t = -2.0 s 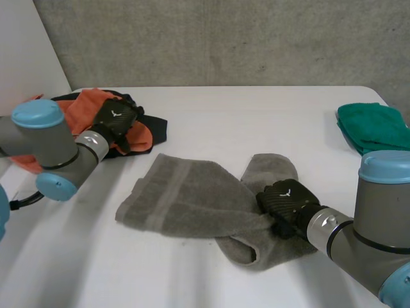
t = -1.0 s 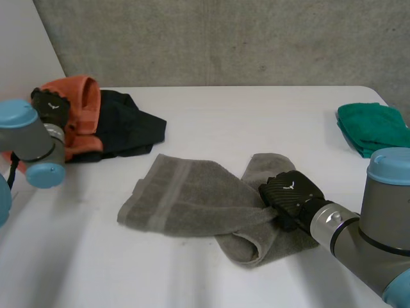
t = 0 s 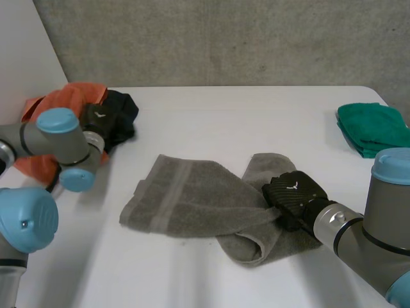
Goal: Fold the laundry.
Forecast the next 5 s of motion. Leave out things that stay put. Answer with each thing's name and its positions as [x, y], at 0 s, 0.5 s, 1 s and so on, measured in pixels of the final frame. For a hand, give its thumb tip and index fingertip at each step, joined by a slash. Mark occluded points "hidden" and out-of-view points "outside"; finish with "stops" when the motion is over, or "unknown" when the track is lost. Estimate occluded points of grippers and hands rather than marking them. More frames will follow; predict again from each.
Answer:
gray towel: [224, 205] [224, 205] [227, 200] [233, 195] [253, 146] [268, 165] [266, 169] [266, 169] [267, 167] stops
left robot hand: [113, 136]/[115, 117] [70, 119]/[69, 101] [121, 177]/[133, 133] [155, 210]/[170, 176] [131, 115]/[144, 88] [154, 127]/[163, 97] [153, 140]/[162, 86] [151, 168]/[167, 130] [157, 174]/[174, 141] [159, 175]/[174, 145] [160, 168]/[173, 142]
right robot hand: [281, 220]/[268, 202] [281, 219]/[268, 201] [286, 201]/[272, 182] [292, 190]/[279, 170] [324, 111]/[312, 85] [312, 117]/[297, 92] [314, 147]/[296, 96] [346, 210]/[332, 174] [352, 190]/[341, 170] [360, 179]/[351, 161] [359, 181]/[350, 163]

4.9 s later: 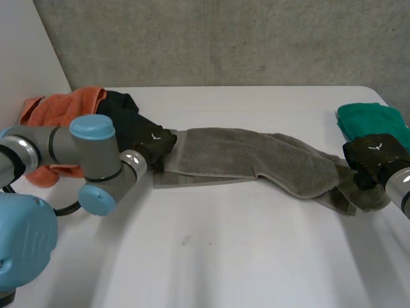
gray towel: [268, 166] [268, 165] [263, 152] [252, 126] [246, 144] [240, 162] [238, 168] [237, 187] [243, 213] [244, 189] [247, 184]
left robot hand: [160, 169]/[174, 142] [155, 151]/[165, 132] [128, 109]/[134, 93] [118, 73]/[124, 55] [118, 110]/[124, 92] [119, 147]/[125, 129] [119, 161]/[125, 144] [106, 199]/[115, 183] [104, 242]/[116, 225] [130, 169]/[132, 148] [150, 150]/[146, 110]
right robot hand: [359, 181]/[350, 163] [366, 175]/[356, 157] [387, 134]/[376, 116] [380, 96]/[371, 73] [369, 151]/[359, 123] [358, 207]/[348, 173] [343, 221]/[340, 197] [375, 231]/[365, 214] [397, 230]/[381, 214] [369, 164]/[355, 141] [368, 134]/[356, 88]

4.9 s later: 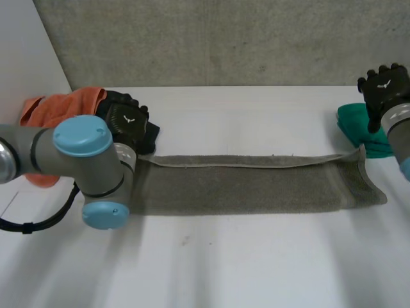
gray towel: [247, 184] [247, 184] [243, 182] [251, 183] [278, 188] [279, 190] [265, 191] [250, 191] [238, 192] [226, 193] [215, 193]
left robot hand: [149, 150]/[144, 109] [151, 149]/[152, 112] [136, 159]/[142, 120] [123, 167]/[133, 122] [120, 168]/[131, 114] [135, 171]/[147, 111] [161, 173]/[176, 112] [186, 176]/[205, 114] [186, 190]/[203, 130] [186, 204]/[200, 146] [187, 211]/[201, 153]
right robot hand: [373, 130]/[361, 82] [352, 150]/[339, 108] [357, 179]/[343, 136] [372, 189]/[356, 150] [390, 165]/[376, 141] [379, 165]/[367, 146] [349, 181]/[337, 160] [319, 197]/[308, 175] [292, 202]/[278, 169] [265, 207]/[249, 164] [241, 211]/[223, 160]

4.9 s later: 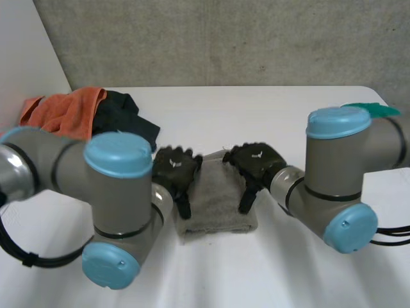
gray towel: [217, 194] [211, 188] [206, 182] [227, 163] [282, 128] [361, 84] [377, 86] [378, 99] [379, 112] stops
orange towel: [55, 135] [55, 135] [55, 135] [55, 135] [55, 135] [55, 135] [55, 135] [55, 135] [55, 135] [57, 135] [119, 123]
left robot hand: [186, 216]/[199, 158] [190, 193]/[210, 133] [193, 170]/[220, 108] [194, 162]/[224, 99] [192, 165]/[222, 101] [191, 167]/[221, 104] [173, 148]/[197, 84] [151, 123]/[167, 58] [129, 99]/[138, 32] [68, 122]/[74, 94] [154, 102]/[158, 83]
right robot hand: [243, 210]/[225, 160] [236, 211]/[217, 161] [229, 212]/[209, 162] [249, 182]/[234, 146] [304, 133]/[296, 111] [385, 84]/[381, 64] [379, 81]/[374, 48] [351, 89]/[344, 40] [323, 97]/[314, 32] [277, 170]/[254, 110] [297, 162]/[281, 103]

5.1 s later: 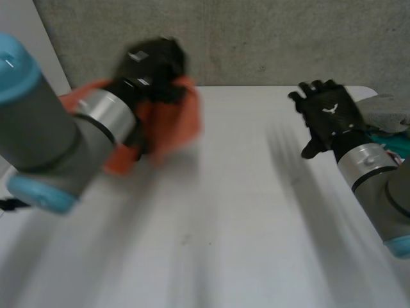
orange towel: [135, 121] [211, 203] [211, 203] [213, 201] [296, 165] [281, 150] [268, 120] [266, 130] [288, 132] [296, 121] [289, 108]
left robot hand: [179, 95]/[183, 76] [186, 148]/[201, 81] [160, 157]/[176, 115] [139, 159]/[156, 141] [125, 125]/[148, 83] [192, 195]/[203, 149] [224, 224]/[229, 183] [199, 180]/[202, 168] [204, 198]/[213, 160] [215, 210]/[226, 160] [222, 201]/[229, 168]
right robot hand: [305, 155]/[291, 96] [312, 170]/[292, 114] [302, 204]/[285, 166] [300, 219]/[284, 195] [324, 99]/[309, 78] [322, 74]/[311, 53] [284, 41]/[273, 17] [290, 55]/[277, 30] [319, 55]/[308, 30] [325, 39]/[316, 18] [307, 25]/[297, 6]

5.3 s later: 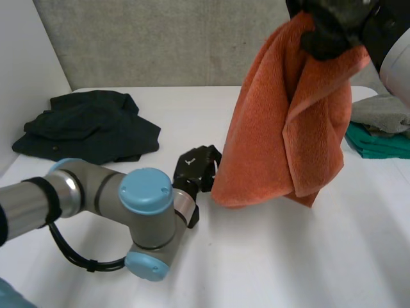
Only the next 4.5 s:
orange towel: [290, 119] [271, 149] [226, 161] [205, 161] [185, 158] [186, 146] [207, 149] [228, 152] [232, 149] [212, 139]
left robot hand: [213, 185]/[221, 167] [157, 134]/[159, 122] [168, 136]/[172, 125] [155, 108]/[159, 98] [145, 73]/[149, 62] [135, 60]/[139, 47] [146, 98]/[153, 82] [156, 137]/[166, 117] [155, 134]/[165, 113] [140, 79]/[146, 59]
right robot hand: [306, 40]/[294, 15] [338, 97]/[324, 74] [259, 119]/[238, 84] [284, 171]/[270, 120] [254, 178]/[246, 141] [256, 144]/[252, 122] [279, 164]/[259, 139] [303, 184]/[266, 155] [314, 200]/[279, 163] [303, 209]/[292, 162]

